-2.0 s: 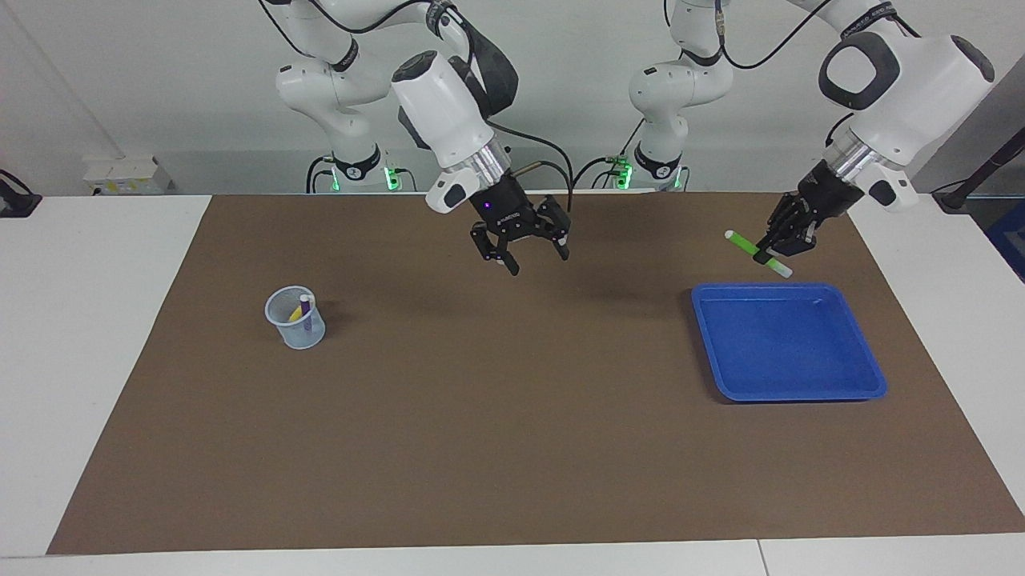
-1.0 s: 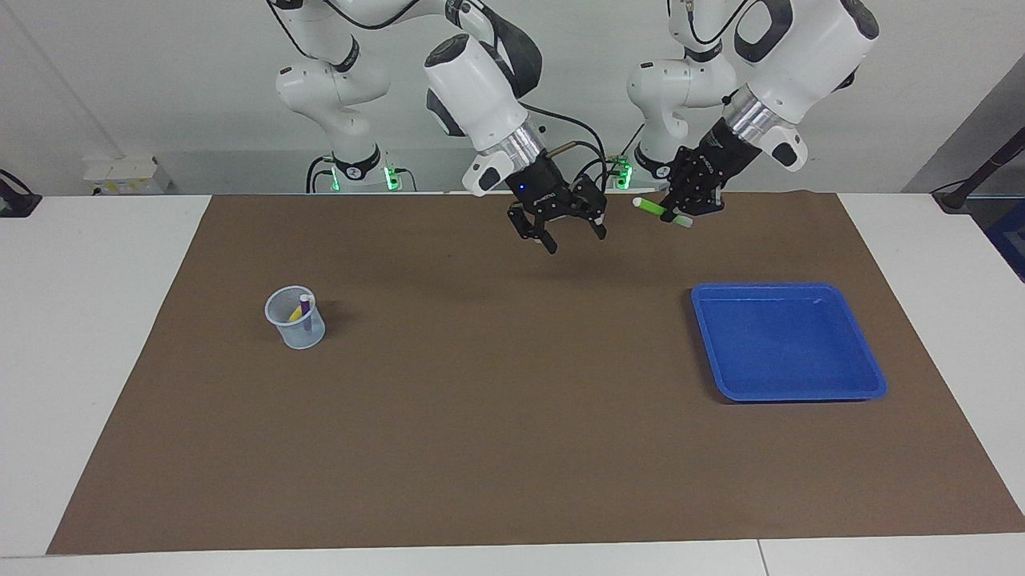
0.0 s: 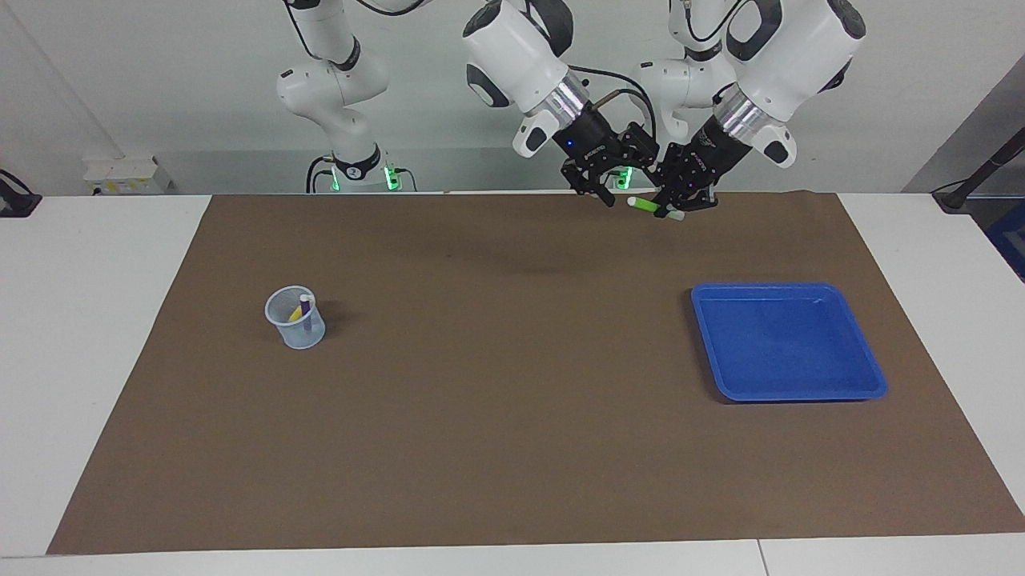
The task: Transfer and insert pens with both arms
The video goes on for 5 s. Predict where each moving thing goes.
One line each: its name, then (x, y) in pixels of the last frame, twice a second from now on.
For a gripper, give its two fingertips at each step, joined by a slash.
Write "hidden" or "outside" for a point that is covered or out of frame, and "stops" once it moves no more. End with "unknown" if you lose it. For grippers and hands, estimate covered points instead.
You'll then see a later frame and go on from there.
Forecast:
green pen: (655, 208) (655, 208) (655, 208) (655, 208) (647, 214) (605, 241) (546, 268) (422, 284) (308, 289) (295, 305) (296, 308)
robot's left gripper: (658, 216)/(654, 209) (658, 216)/(654, 209) (659, 216)/(654, 209) (658, 216)/(654, 209) (659, 217)/(654, 209) (667, 224)/(652, 200) (662, 220)/(654, 197) (686, 200)/(695, 185) (730, 194)/(751, 188) (781, 195)/(819, 190) (794, 202)/(841, 196)
robot's right gripper: (616, 203)/(660, 184) (626, 206)/(658, 193) (636, 207)/(646, 203) (637, 206)/(646, 203) (635, 208)/(644, 205) (623, 219)/(632, 216) (532, 271)/(542, 267) (422, 278)/(432, 274) (295, 288)/(305, 283) (292, 304)/(302, 299) (280, 303)/(305, 291)

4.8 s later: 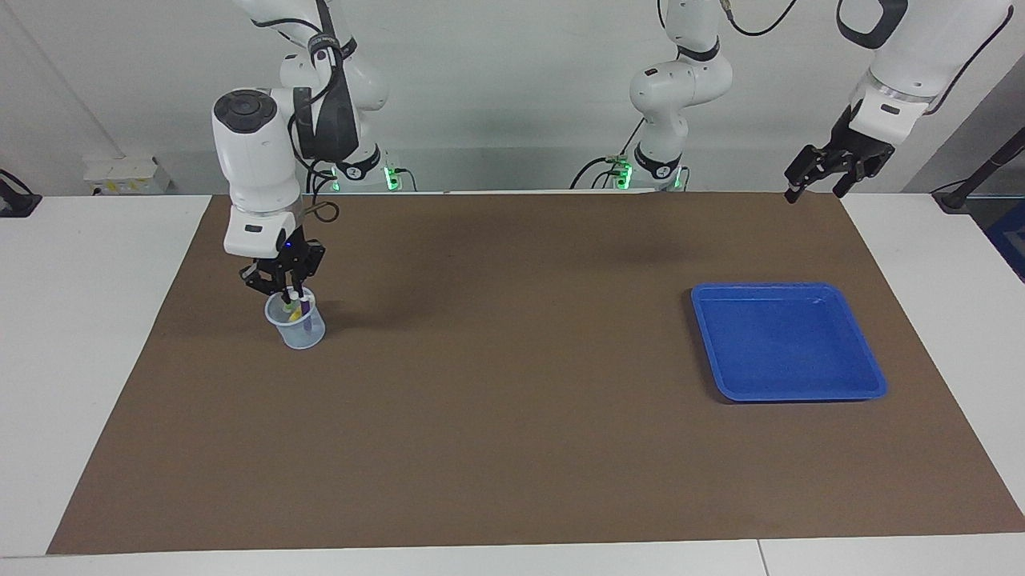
robot's left gripper: (792, 199)/(837, 193) (781, 205)/(832, 202) (759, 216)/(810, 215) (771, 221)/(824, 219) stops
robot's right gripper: (288, 301)/(299, 296) (272, 294)/(319, 272) (275, 255)/(331, 236) (295, 224)/(352, 208) (290, 205)/(349, 190) (289, 200)/(348, 185) (289, 200)/(348, 185) (289, 201)/(349, 186) (316, 202)/(374, 184) (303, 210)/(363, 194) (300, 208)/(360, 193)

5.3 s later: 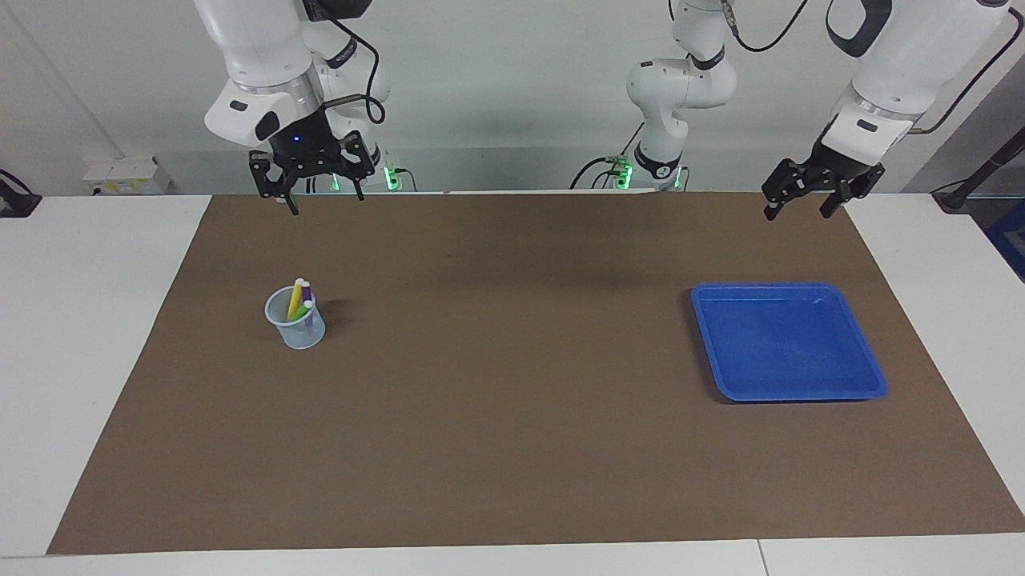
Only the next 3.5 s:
robot's right gripper: (299, 211)/(359, 198) (296, 207)/(356, 194) (275, 198)/(336, 188) (241, 203)/(301, 198) (230, 226)/(290, 222) stops

